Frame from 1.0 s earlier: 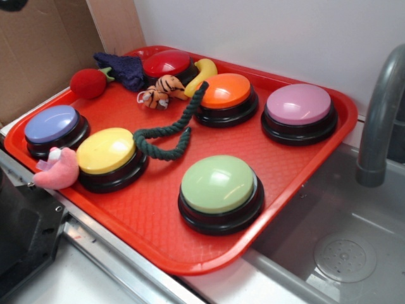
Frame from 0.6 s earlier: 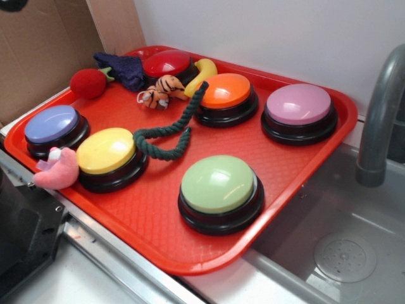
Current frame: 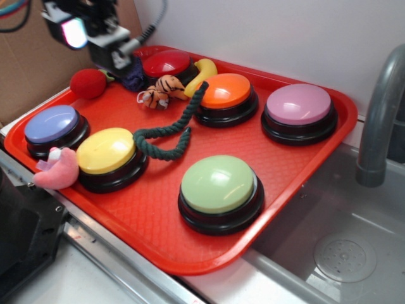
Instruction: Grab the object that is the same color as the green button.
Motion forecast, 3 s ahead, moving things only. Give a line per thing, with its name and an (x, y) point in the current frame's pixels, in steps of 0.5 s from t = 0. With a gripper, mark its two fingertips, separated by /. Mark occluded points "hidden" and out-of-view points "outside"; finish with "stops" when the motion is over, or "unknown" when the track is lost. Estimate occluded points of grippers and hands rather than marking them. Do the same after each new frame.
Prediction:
dark green rope: (171, 130) (171, 130) (171, 133) (170, 135) (159, 125) (147, 113) (139, 106)
robot's right gripper: (80, 46)/(116, 63) (135, 100)/(172, 117) (144, 137)/(181, 149) (143, 140)/(173, 148) (141, 141)/(160, 147) (127, 120)/(141, 125) (126, 57)/(141, 61)

